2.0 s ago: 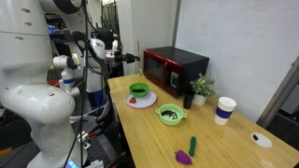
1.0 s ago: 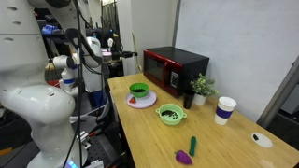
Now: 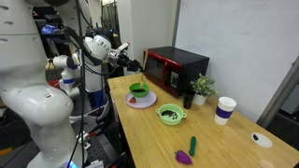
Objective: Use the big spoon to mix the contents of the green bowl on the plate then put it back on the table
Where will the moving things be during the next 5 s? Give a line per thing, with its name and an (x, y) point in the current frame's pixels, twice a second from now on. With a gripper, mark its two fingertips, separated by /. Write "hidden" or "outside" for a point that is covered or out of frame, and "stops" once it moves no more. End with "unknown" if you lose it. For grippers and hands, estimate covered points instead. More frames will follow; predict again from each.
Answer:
big wooden spoon: (144, 70) (148, 73) (152, 77) (158, 80) (156, 90) (155, 93) (154, 95) (151, 102) (152, 108) (156, 112) (161, 115)
gripper: (144, 70)/(143, 71) (149, 75)/(147, 76) (153, 77)/(150, 79) (160, 81)/(156, 83) (161, 91)/(157, 92) (159, 96)/(154, 98) (159, 97)/(154, 98) (155, 103)/(151, 104) (154, 110)/(151, 110) (159, 113)/(157, 111) (167, 115)/(165, 113)

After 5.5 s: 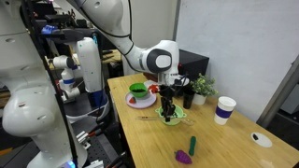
big wooden spoon: (166, 119) (165, 123) (164, 123) (164, 122) (163, 122) (163, 125) (164, 128) (162, 131) (161, 134) stops
gripper: (168, 121)/(167, 119) (166, 125)/(165, 123) (165, 125)/(164, 123) (165, 125)/(164, 122) (164, 123)/(163, 120) (164, 126)/(163, 123) (163, 132)/(163, 129) (161, 134)/(160, 131) (161, 137)/(160, 131) (166, 139)/(164, 126) (175, 138)/(170, 124)

